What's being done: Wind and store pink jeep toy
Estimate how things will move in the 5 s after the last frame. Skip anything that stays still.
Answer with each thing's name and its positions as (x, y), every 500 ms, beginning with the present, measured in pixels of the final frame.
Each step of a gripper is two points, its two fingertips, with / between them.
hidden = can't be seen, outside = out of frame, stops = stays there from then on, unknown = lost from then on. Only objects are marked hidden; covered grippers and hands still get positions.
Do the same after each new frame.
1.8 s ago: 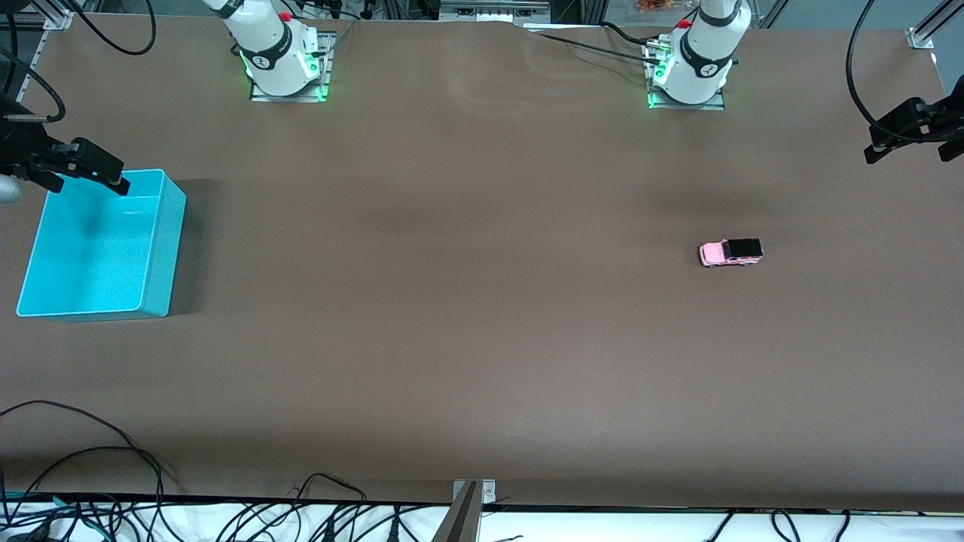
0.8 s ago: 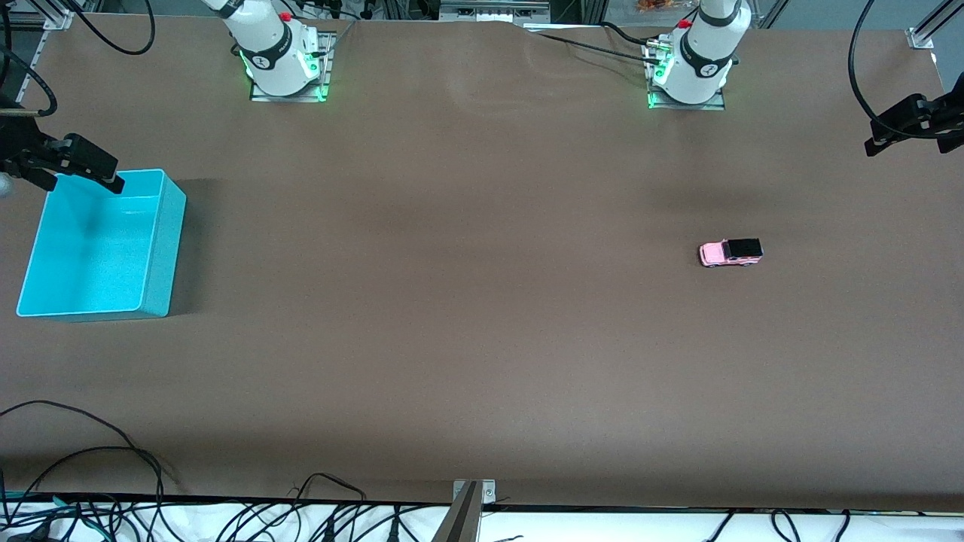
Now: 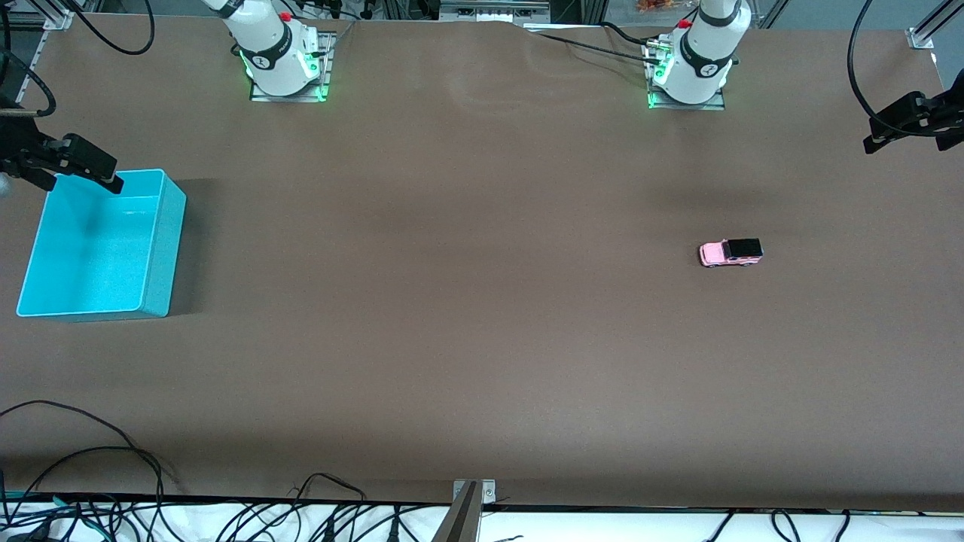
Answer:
right gripper: (866, 152)/(941, 149) (866, 152)/(941, 149) (866, 152)/(941, 149) (866, 152)/(941, 149) (866, 152)/(941, 149) (866, 152)/(941, 149) (863, 150)/(938, 148) (857, 148)/(931, 146) (858, 156)/(930, 152) (860, 164)/(930, 159) (845, 179)/(913, 174)

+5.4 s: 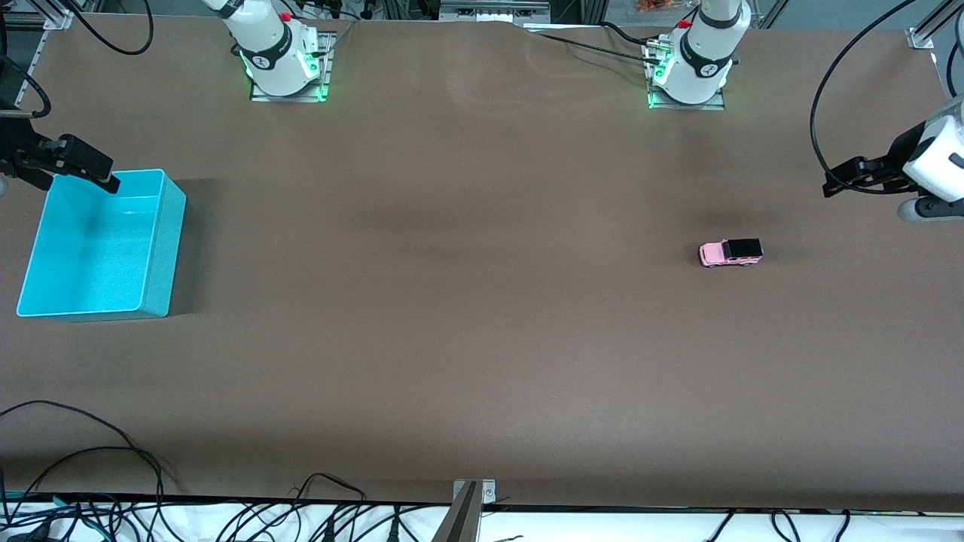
right gripper: (825, 196)/(890, 191) (802, 207)/(863, 205) (779, 219)/(835, 219) (761, 226)/(815, 227) (744, 232)/(795, 233) (741, 230)/(784, 241) (736, 224)/(771, 250) (734, 224)/(762, 259) (734, 230)/(756, 266) (734, 236)/(750, 270) (738, 240)/(745, 268)

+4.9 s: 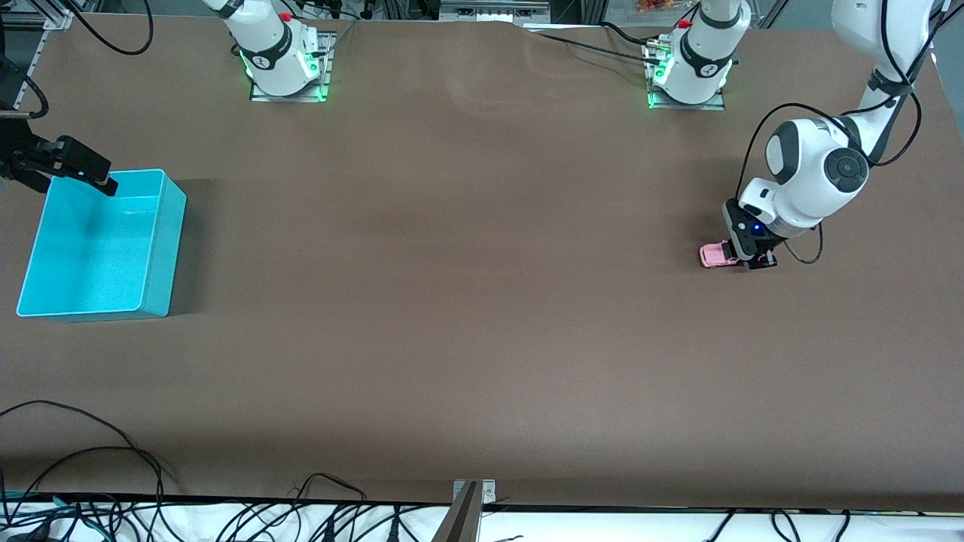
pink toy jeep with black roof: (731, 253) (730, 253) (729, 253) (730, 253) (738, 253) (754, 252) (773, 248) (794, 242) (810, 234) (813, 233) (804, 233)
right gripper: (738, 239)/(746, 268) (739, 241)/(744, 268) (738, 241)/(743, 268) (739, 241)/(743, 268) (747, 241)/(752, 268) (764, 240)/(770, 267) (784, 236)/(789, 263) (804, 230)/(809, 257) (820, 222)/(826, 249) stops

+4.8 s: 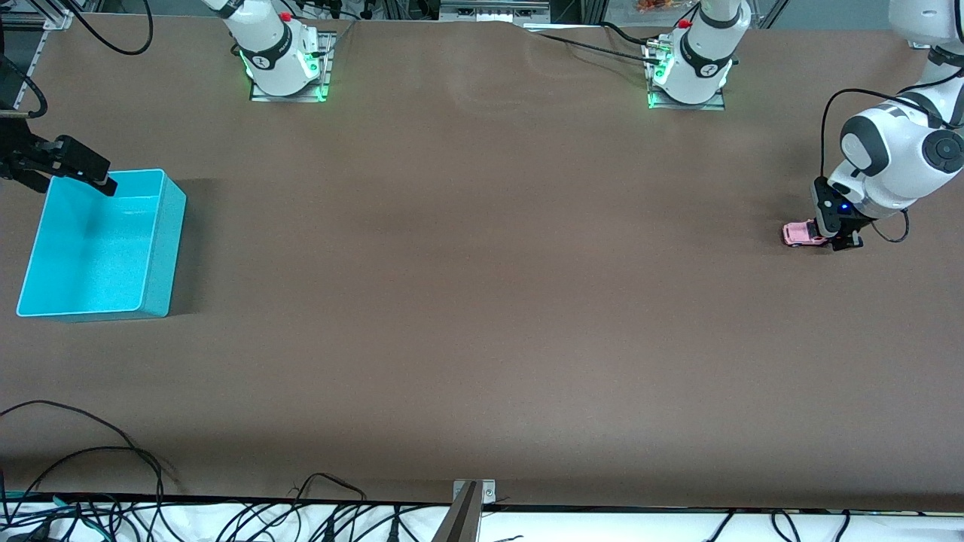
pink toy jeep with black roof: (813, 233) (790, 233) (740, 232) (658, 230) (555, 229) (451, 226) (364, 223) (311, 220) (294, 220) stops
right gripper: (824, 218)/(831, 251) (823, 215)/(830, 253) (822, 214)/(828, 253) (822, 214)/(828, 253) (822, 214)/(828, 253) (828, 214)/(837, 254) (847, 209)/(862, 249) (870, 204)/(892, 243) (882, 199)/(908, 238) (899, 190)/(932, 232) (911, 170)/(955, 202)

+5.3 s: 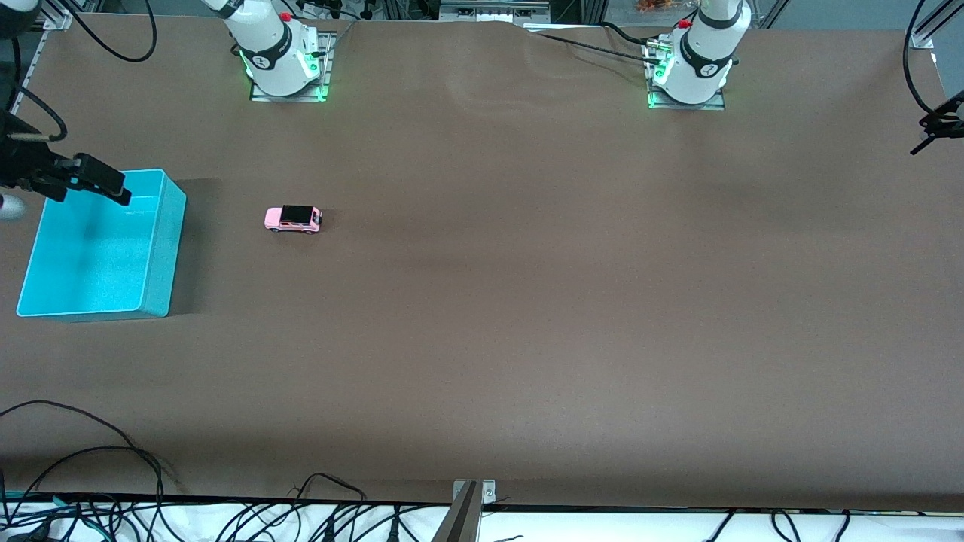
pink toy jeep with black roof: (294, 220) (294, 220) (294, 220) (294, 220) (294, 220) (294, 220) (294, 220) (292, 221) (290, 224) (278, 228) (218, 239)
left gripper: (127, 203)/(60, 200) (153, 221)/(93, 211) (179, 240)/(125, 222) (209, 252)/(171, 218) (254, 256)/(236, 209) (279, 248)/(275, 201) (284, 240)/(287, 199) (286, 239)/(291, 204) (286, 240)/(291, 209) (277, 244)/(281, 216) (215, 258)/(216, 225)
right gripper: (913, 154)/(962, 175) (881, 156)/(941, 168) (849, 159)/(918, 162) (835, 168)/(907, 167) (836, 178)/(908, 175) (834, 180)/(906, 178) (832, 179)/(904, 178) (836, 179)/(906, 177) (840, 179)/(910, 177) stops

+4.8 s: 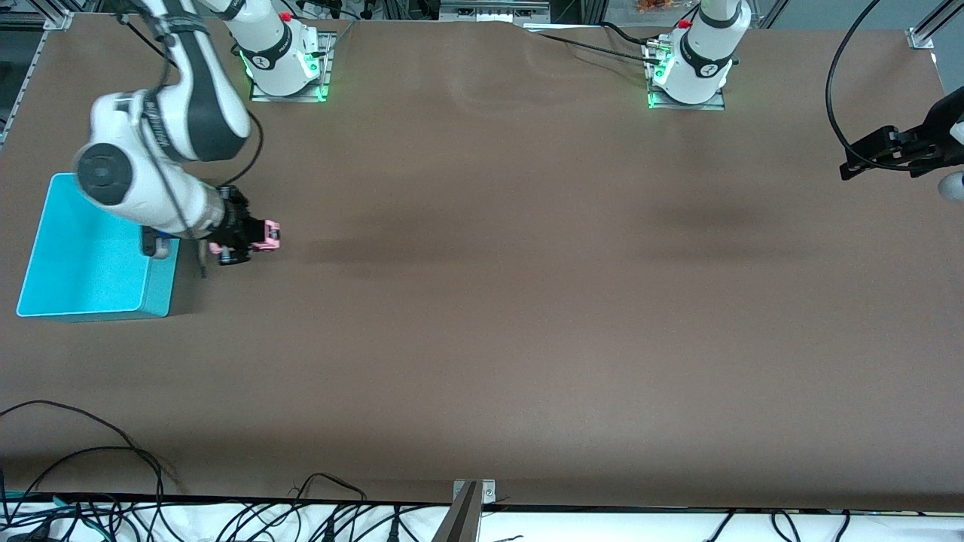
pink toy jeep with black roof: (246, 238) (159, 241) (105, 241) (98, 237) (117, 240) stops
left gripper: (243, 257)/(246, 224) (158, 260)/(155, 226) (106, 257)/(99, 226) (101, 252)/(90, 223) (117, 255)/(107, 224) (109, 261)/(94, 214) (98, 252)/(69, 203) (121, 252)/(81, 209) (166, 253)/(119, 224) (165, 217)/(106, 203) (170, 188)/(108, 184)

